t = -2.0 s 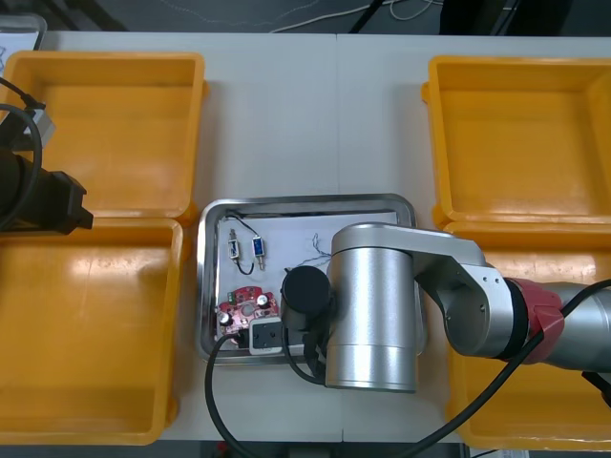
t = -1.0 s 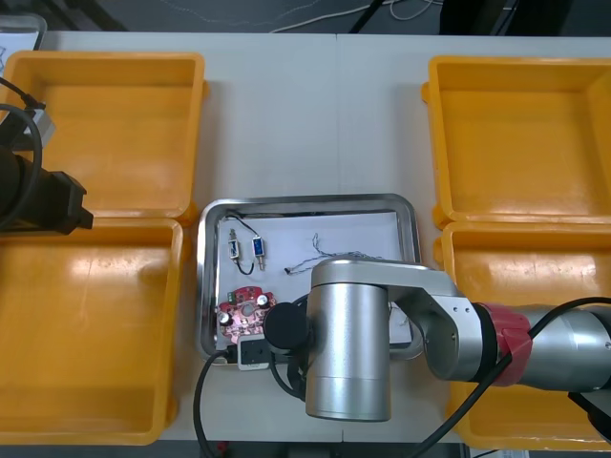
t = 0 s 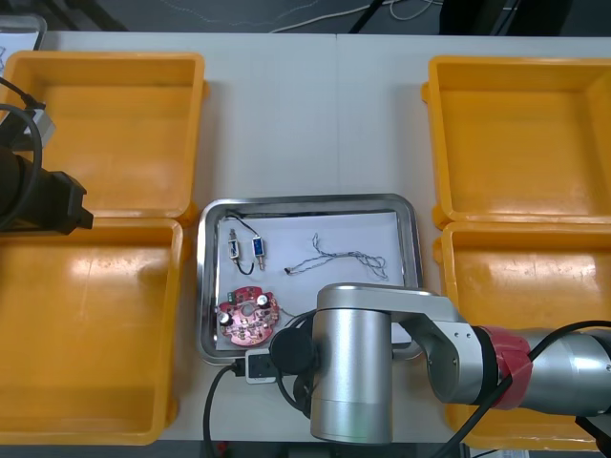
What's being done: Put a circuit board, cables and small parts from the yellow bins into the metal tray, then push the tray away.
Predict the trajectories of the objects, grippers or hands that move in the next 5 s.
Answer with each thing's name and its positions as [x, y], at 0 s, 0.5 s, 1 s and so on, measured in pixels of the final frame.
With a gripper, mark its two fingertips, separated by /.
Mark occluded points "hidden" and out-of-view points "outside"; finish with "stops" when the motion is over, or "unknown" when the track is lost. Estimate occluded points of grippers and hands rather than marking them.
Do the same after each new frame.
metal tray: [309, 278] [310, 271] [310, 264] [314, 247] [319, 224] [319, 202] [318, 179] [314, 157] [310, 139] [309, 121] [308, 105]
round red circuit board: [248, 316] [249, 310] [249, 304] [254, 283] [259, 256] [259, 232] [259, 207] [257, 187] [255, 170] [254, 154] [253, 137]
wired pair of small blue solenoids: [246, 246] [246, 241] [246, 235] [253, 216] [263, 191] [264, 169] [265, 147] [260, 129] [255, 114] [254, 100] [254, 85]
thin gray twisted cable: [337, 259] [337, 252] [337, 246] [342, 230] [348, 210] [347, 189] [346, 167] [340, 144] [336, 125] [333, 109] [332, 95]
multicolored wire harness: [344, 319] [344, 312] [345, 305] [347, 288] [351, 264] [349, 241] [347, 217] hidden hidden [340, 148] [338, 139]
robot's right gripper: [319, 377]/[318, 350] [318, 366]/[317, 354] [317, 349]/[317, 338] [323, 330]/[323, 319] [323, 303]/[324, 293] [318, 281]/[319, 271] [317, 253]/[318, 244] [316, 229]/[316, 221] [315, 205]/[315, 197] [313, 186]/[313, 178] [311, 166]/[311, 159]

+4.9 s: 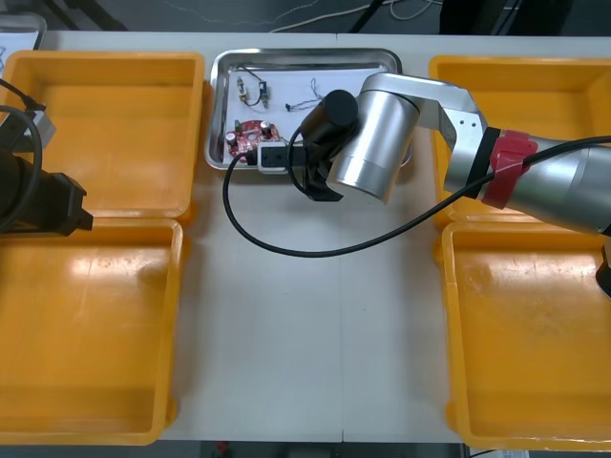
metal tray: [307, 109] [309, 95] [315, 92] stops
round red circuit board: [252, 141] [256, 127] [262, 122] stops
wired pair of small blue solenoids: [253, 89] [257, 75] [263, 70] stops
thin gray twisted cable: [331, 98] [334, 86] [340, 81] stops
multicolored wire harness: [338, 142] [340, 130] [345, 125] stops
robot's right gripper: [311, 171]/[311, 164] [312, 156]/[313, 149] [316, 154]/[317, 141] [312, 164]/[314, 136] [307, 177]/[309, 146] [330, 168]/[341, 136] [411, 166]/[437, 144] [494, 179]/[529, 171] [542, 195]/[580, 200] [567, 224]/[605, 227] [571, 237]/[609, 242]

